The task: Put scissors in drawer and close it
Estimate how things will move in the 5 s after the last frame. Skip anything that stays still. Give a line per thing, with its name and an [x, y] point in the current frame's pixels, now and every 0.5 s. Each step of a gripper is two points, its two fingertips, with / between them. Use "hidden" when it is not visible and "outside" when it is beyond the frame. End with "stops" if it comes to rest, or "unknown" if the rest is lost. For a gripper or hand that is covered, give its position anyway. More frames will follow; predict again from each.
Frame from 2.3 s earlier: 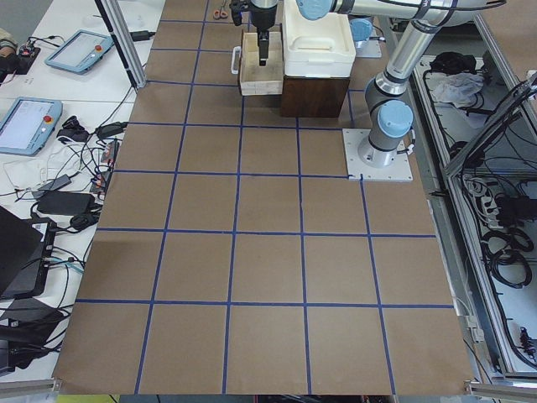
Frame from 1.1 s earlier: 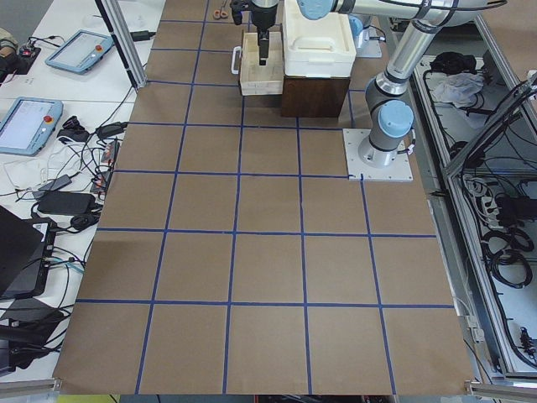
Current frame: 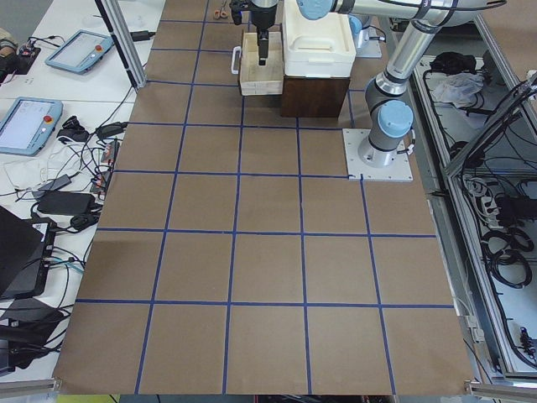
orange-handled scissors: [222, 11] [222, 11] [222, 11] [222, 11] [222, 10] [222, 9] [222, 6] [222, 2] [227, 8] [236, 19] [243, 36]
left gripper: outside outside [215, 5]/[230, 5] [217, 6]/[228, 6] [219, 6]/[226, 6] [220, 7]/[225, 7] outside outside outside [237, 19]/[241, 19] [241, 32]/[245, 32]

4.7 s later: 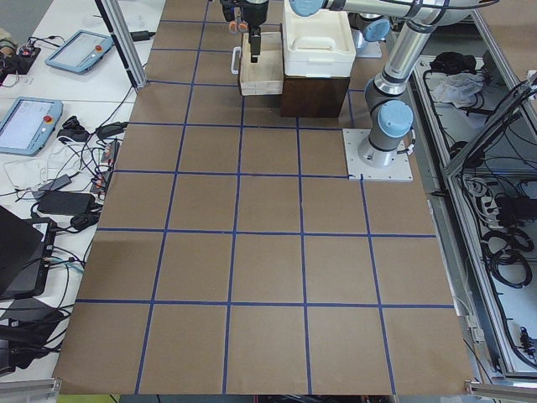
orange-handled scissors: [238, 23] [244, 42] [251, 54] [258, 62] [260, 65] [260, 67] stops
left gripper: [237, 19]/[241, 19] [243, 38]/[247, 38] [249, 49]/[253, 49] [256, 57]/[260, 57] [255, 52]/[261, 52] [252, 42]/[261, 42] [248, 32]/[260, 32] outside outside outside outside
right gripper: [254, 63]/[254, 60] [254, 62]/[254, 59] [255, 62]/[255, 59] [256, 63]/[256, 59] [256, 63]/[256, 60] [255, 63]/[255, 60] [255, 63]/[255, 60] [244, 65]/[244, 62] [232, 66]/[232, 63] [220, 68]/[220, 65] [223, 71]/[223, 68]

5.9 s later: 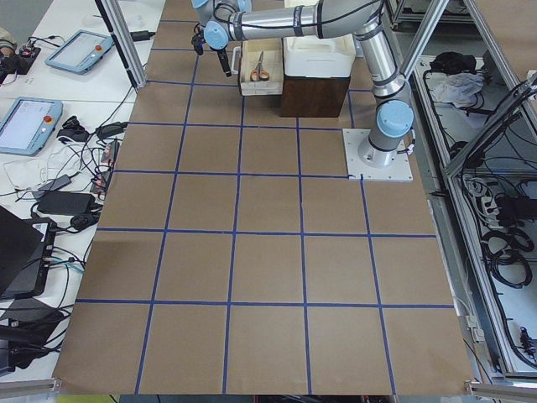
wooden drawer with white handle: [261, 64] [262, 64] [263, 64] [268, 64] [272, 64] [277, 64] [282, 64] [287, 64] [291, 64] [295, 64] [299, 64]
right gripper: [229, 76]/[229, 74] [233, 78]/[233, 75] [236, 79]/[236, 76] [240, 79]/[240, 76] [245, 80]/[245, 77] [251, 80]/[251, 77] [256, 79]/[256, 77] [261, 79]/[261, 76] [266, 79]/[266, 76] [270, 78]/[270, 76] [274, 78]/[274, 75]

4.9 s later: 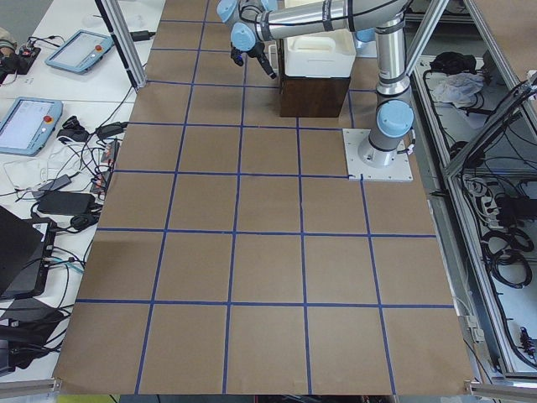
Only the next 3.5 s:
right gripper: [274, 78]/[274, 76] [269, 76]/[269, 73] [265, 73]/[265, 71] [259, 70]/[259, 67] [250, 63]/[250, 60] [246, 59]/[246, 55] [250, 58]/[250, 54] [253, 57]/[253, 54]

